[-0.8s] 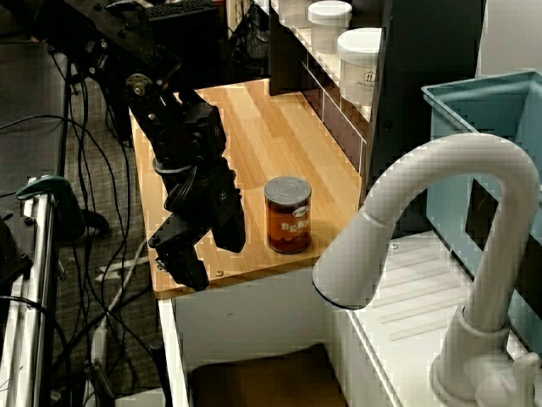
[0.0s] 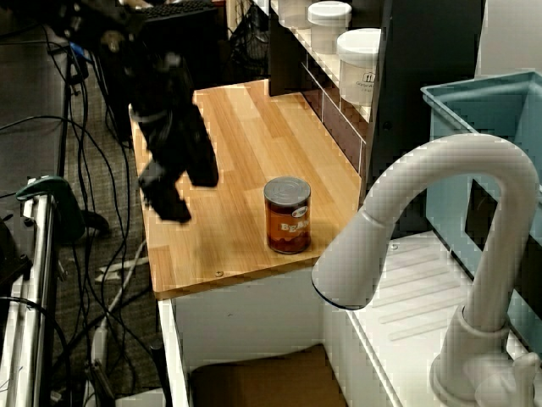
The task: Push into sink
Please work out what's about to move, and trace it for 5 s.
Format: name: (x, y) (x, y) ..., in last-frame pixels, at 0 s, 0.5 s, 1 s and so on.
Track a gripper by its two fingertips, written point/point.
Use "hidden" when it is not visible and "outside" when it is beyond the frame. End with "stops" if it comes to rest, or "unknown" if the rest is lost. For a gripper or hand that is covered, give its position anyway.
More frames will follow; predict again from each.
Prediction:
orange can of beans: (288, 215) (288, 215) (288, 215) (288, 215) (288, 215) (288, 215) (288, 215) (288, 215) (288, 217) (287, 218) (288, 237)
black robot gripper: (180, 220)/(207, 183) (190, 140)/(217, 116) (223, 107)/(252, 92) (224, 130)/(259, 114) (235, 142)/(272, 124) (253, 149)/(291, 132) (267, 166)/(307, 150) (270, 183)/(315, 173) (269, 190)/(318, 187) (258, 196)/(308, 195) (249, 207)/(301, 207)

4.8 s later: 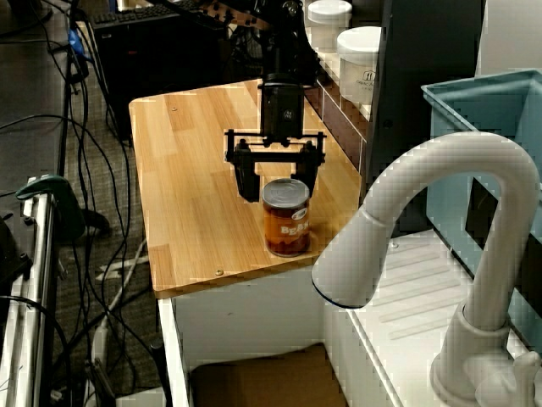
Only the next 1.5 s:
orange can of beans: (286, 218) (289, 265) (293, 312) (296, 359)
black robot gripper: (251, 200)/(302, 199) (246, 218)/(298, 218) (241, 237)/(294, 236) (236, 255)/(290, 254)

